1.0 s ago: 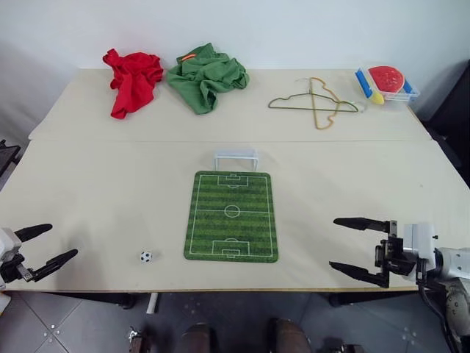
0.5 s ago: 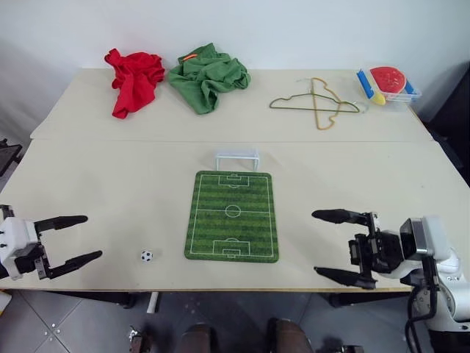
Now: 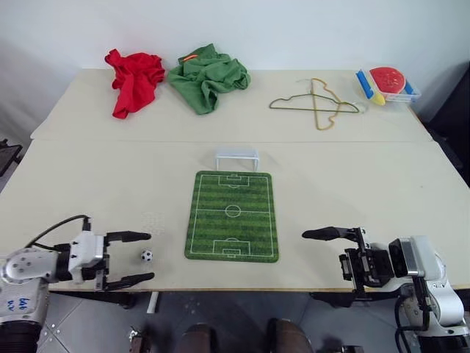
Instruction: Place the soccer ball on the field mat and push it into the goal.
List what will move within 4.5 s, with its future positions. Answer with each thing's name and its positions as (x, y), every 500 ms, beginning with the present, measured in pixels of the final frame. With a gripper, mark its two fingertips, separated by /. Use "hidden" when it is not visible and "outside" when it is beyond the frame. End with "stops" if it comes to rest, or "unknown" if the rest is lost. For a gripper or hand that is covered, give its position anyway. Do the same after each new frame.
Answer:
small soccer ball: (147, 256) (147, 256) (178, 232) (234, 240) (234, 240) (234, 240) (234, 240) (236, 240) (237, 225) (239, 203)
left gripper: (151, 236)/(154, 275) (159, 249)/(162, 263) (191, 226)/(193, 240) (246, 236)/(246, 250) (245, 233)/(246, 249) (244, 212)/(244, 241) (210, 221)/(211, 245) (211, 256)/(211, 261) (242, 235)/(242, 239) (248, 208)/(249, 212)
right gripper: (302, 235)/(309, 295) (304, 238)/(311, 297) (344, 231)/(343, 282) (362, 242)/(358, 289) (368, 255)/(362, 300) (362, 255)/(356, 299) (361, 249)/(354, 291) (364, 246)/(357, 286) (371, 245)/(358, 283) (375, 234)/(355, 269)

